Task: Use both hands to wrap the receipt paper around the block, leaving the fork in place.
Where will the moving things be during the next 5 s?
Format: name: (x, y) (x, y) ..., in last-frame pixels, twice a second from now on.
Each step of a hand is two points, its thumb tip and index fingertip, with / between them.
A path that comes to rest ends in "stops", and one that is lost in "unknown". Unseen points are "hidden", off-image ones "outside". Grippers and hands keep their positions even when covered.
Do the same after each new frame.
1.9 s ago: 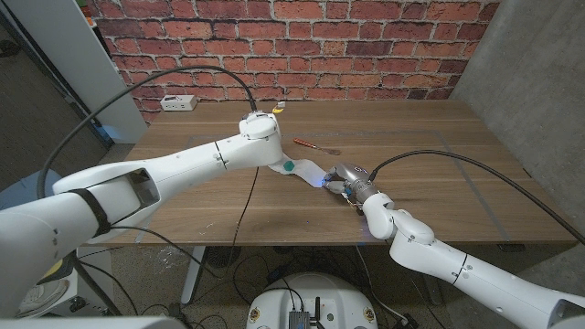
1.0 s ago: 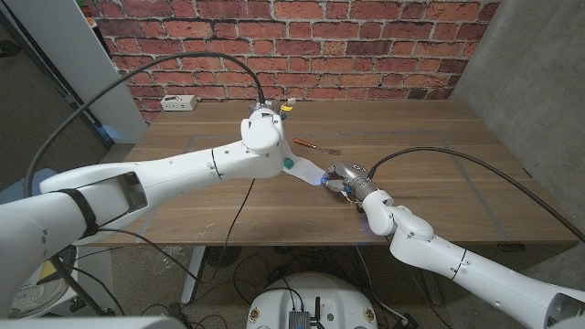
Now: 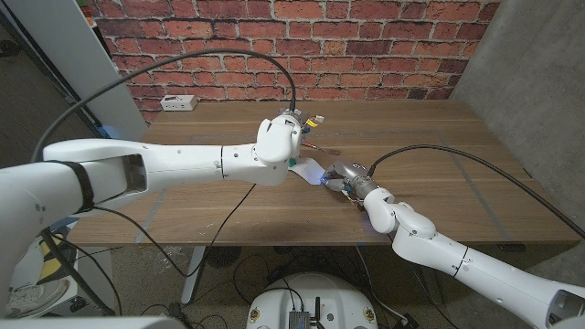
left robot hand: (294, 150)/(296, 147) (299, 156)/(302, 153) (303, 161)/(308, 159) (307, 167)/(314, 166) (310, 170)/(321, 168) (317, 161)/(330, 158) (326, 146)/(338, 143) (312, 145)/(320, 141) (300, 143)/(306, 140) (294, 145)/(299, 143) (292, 149)/(297, 148)
right robot hand: (323, 183)/(322, 179) (323, 183)/(322, 179) (323, 183)/(322, 179) (323, 183)/(321, 179) (320, 183)/(321, 178) (319, 184)/(322, 177) (319, 184)/(322, 176) (318, 180)/(325, 165) (319, 173)/(327, 155) (322, 165)/(331, 150) (323, 162)/(332, 147)

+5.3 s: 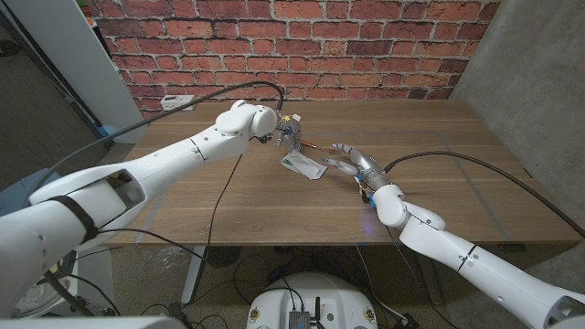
left robot hand: (292, 151)/(297, 152) (293, 154)/(299, 154) (294, 156)/(301, 155) (295, 159)/(303, 157) (297, 159)/(304, 156) (295, 163)/(302, 159) (293, 164)/(300, 158) (295, 156)/(300, 145) (297, 147)/(300, 131) (298, 138)/(298, 119) (291, 127)/(288, 109)
right robot hand: (323, 160)/(332, 146) (323, 161)/(331, 147) (323, 162)/(329, 148) (323, 163)/(328, 149) (322, 161)/(328, 149) (323, 161)/(327, 150) (323, 160)/(327, 149) (323, 158)/(327, 147) (323, 156)/(328, 145) (322, 151)/(327, 139) (318, 137)/(325, 128)

